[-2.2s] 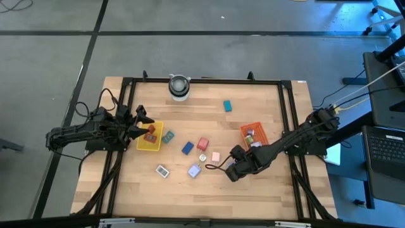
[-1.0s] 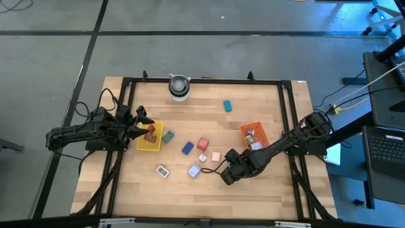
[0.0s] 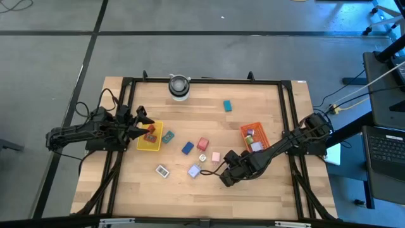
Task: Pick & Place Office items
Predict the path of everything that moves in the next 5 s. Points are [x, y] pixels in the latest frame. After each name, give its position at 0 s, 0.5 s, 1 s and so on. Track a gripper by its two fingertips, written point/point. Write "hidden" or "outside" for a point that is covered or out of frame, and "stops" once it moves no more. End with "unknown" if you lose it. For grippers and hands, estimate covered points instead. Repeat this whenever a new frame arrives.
lavender charger: [231, 165] [235, 157] [239, 149] [246, 141] [251, 133] [252, 129] [252, 129] [251, 130] stops
robot's right gripper: [227, 172]/[233, 166] [226, 169]/[232, 163] [233, 152]/[239, 145] [244, 141]/[249, 135] [247, 136]/[251, 130] [247, 128]/[251, 124] [247, 127]/[253, 124] [247, 131]/[253, 128] stops

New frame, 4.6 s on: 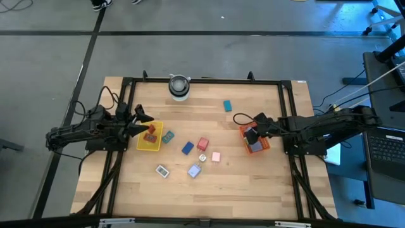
robot's left gripper: [154, 120]/[149, 127] [157, 119]/[154, 125] [169, 121]/[170, 126] [179, 129]/[182, 135] [182, 136]/[189, 142] [184, 142]/[191, 149] stops
robot's right gripper: [244, 133]/[252, 128] [244, 130]/[252, 125] [243, 123]/[251, 117] [245, 116]/[253, 111] [243, 114]/[251, 108] [243, 116]/[251, 109] stops

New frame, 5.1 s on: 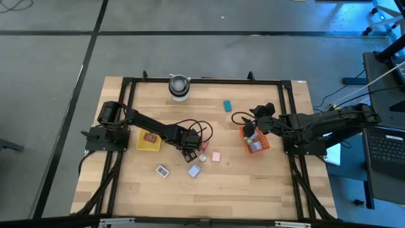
dark blue toy brick: hidden hidden hidden [160, 121] [155, 127] [152, 131] [151, 138] [152, 141] [153, 143] stops
robot's left gripper: [186, 144]/[189, 149] [188, 123]/[191, 129] [169, 111]/[173, 115] [160, 120]/[162, 126] [154, 127]/[155, 132] [152, 131]/[155, 134] [148, 139]/[152, 141] [154, 139]/[159, 141] [157, 124]/[161, 129] [161, 110]/[163, 118] [167, 107]/[168, 114]
robot's right gripper: [242, 117]/[250, 110] [242, 118]/[249, 110] [231, 128]/[234, 118] [231, 127]/[234, 118] [231, 118]/[235, 109] [231, 117]/[235, 109] [231, 119]/[234, 110] [231, 120]/[234, 111] [231, 117]/[236, 109] [243, 111]/[246, 102] [244, 98]/[252, 92]

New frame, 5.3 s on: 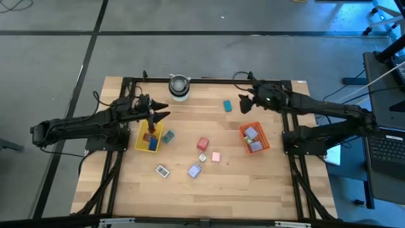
teal toy brick: [227, 106] [227, 106] hidden [227, 106] [227, 106] [227, 106] [228, 105] [230, 102] [231, 103] [228, 110] [217, 125]
robot's left gripper: [169, 106]/[170, 112] [170, 106]/[171, 113] [171, 109]/[171, 116] [171, 109]/[171, 115] [171, 109]/[171, 115] [171, 110]/[171, 117] [171, 110]/[171, 116] [171, 110]/[170, 115] [170, 109]/[168, 114] [179, 113]/[177, 117] [187, 116]/[187, 119]
robot's right gripper: [239, 95]/[248, 90] [229, 96]/[237, 90] [226, 103]/[235, 98] [223, 105]/[233, 102] [222, 109]/[230, 105] [223, 109]/[230, 106] [225, 109]/[230, 107] [229, 105]/[233, 102] [231, 106]/[236, 102] [229, 112]/[234, 107] [216, 128]/[219, 122]

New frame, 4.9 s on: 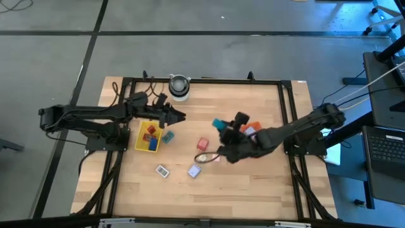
teal toy brick: [219, 125] [209, 128] [204, 131] [201, 131] [200, 131] [199, 132] [198, 130] [197, 129] [193, 128] [179, 127] [164, 126]
robot's left gripper: [186, 115]/[185, 118] [195, 124]/[194, 126] [201, 129]/[200, 132] [200, 132]/[200, 135] [199, 131]/[200, 134] [200, 132]/[200, 133] [200, 132]/[200, 133] [200, 132]/[200, 133] [193, 123]/[193, 124] [163, 115]/[163, 117] [154, 120]/[153, 122]
robot's right gripper: [219, 127]/[222, 121] [207, 131]/[210, 124] [204, 133]/[207, 126] [201, 133]/[204, 127] [199, 134]/[202, 128] [199, 135]/[201, 128] [198, 136]/[201, 129] [196, 138]/[201, 126] [198, 137]/[204, 125] [212, 122]/[219, 111] [236, 119]/[240, 110]

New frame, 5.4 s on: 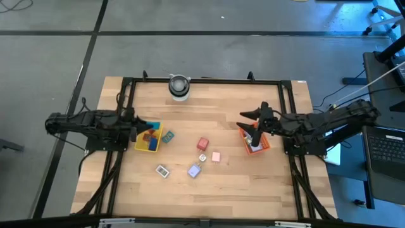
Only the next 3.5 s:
teal toy brick: [153, 125] [149, 131] [146, 137] [145, 142] stops
robot's left gripper: [153, 125]/[153, 126] [149, 133]/[150, 134] [149, 136]/[150, 137] [151, 135]/[155, 138] [157, 134]/[160, 137] [161, 124]/[162, 129] stops
robot's right gripper: [237, 123]/[240, 114] [236, 124]/[240, 115] [235, 126]/[238, 116] [233, 126]/[236, 117] [233, 125]/[237, 116] [232, 119]/[239, 109] [217, 137]/[222, 126] [214, 155]/[218, 144]

